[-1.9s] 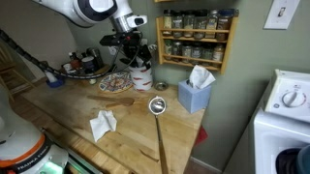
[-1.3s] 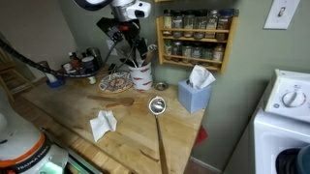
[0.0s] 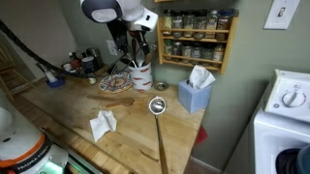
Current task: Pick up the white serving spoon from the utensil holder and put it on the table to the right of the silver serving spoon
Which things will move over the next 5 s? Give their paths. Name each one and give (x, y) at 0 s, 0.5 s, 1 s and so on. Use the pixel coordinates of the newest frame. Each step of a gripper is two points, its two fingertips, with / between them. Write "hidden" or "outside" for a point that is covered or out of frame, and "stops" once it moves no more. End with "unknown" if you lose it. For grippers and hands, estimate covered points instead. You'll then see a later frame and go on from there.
gripper: (146, 54)/(139, 41) (151, 53)/(143, 39) (154, 51)/(147, 38) (155, 50)/(147, 36) (152, 50)/(144, 35) (151, 47)/(143, 31) (148, 47)/(140, 31) (148, 48)/(141, 34) (148, 44)/(145, 39) (148, 42)/(147, 40) (146, 37)/(145, 35)

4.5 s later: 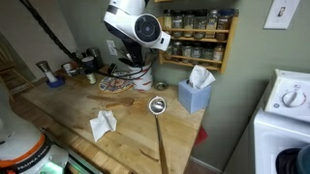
white pasta serving spoon: (147, 62) (146, 59) (144, 54) (143, 49) (140, 41) (131, 30) (112, 25) (97, 36) (104, 59) (120, 78) (126, 93)
gripper: (148, 42)/(147, 40) (147, 37)/(145, 35) (143, 30)/(142, 28) (140, 25)/(138, 23) (137, 21)/(136, 18) (129, 8)/(127, 5) outside (88, 4)/(86, 1) (97, 28)/(95, 26) (119, 47)/(117, 46) (123, 65)/(122, 64)

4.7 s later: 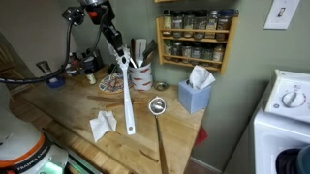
white pasta serving spoon: (126, 87) (126, 98) (123, 105) (130, 115) (147, 120) (164, 124) (179, 129) (178, 131) (178, 134) stops
gripper: (122, 55)/(121, 55) (123, 64)/(122, 64) (122, 72)/(121, 71) (132, 81)/(131, 81) (154, 84)/(153, 84) (170, 92)/(169, 91) (175, 99)/(174, 99) (175, 104)/(173, 103) (173, 103)/(171, 102) (174, 96)/(168, 92) (162, 89)/(153, 83)

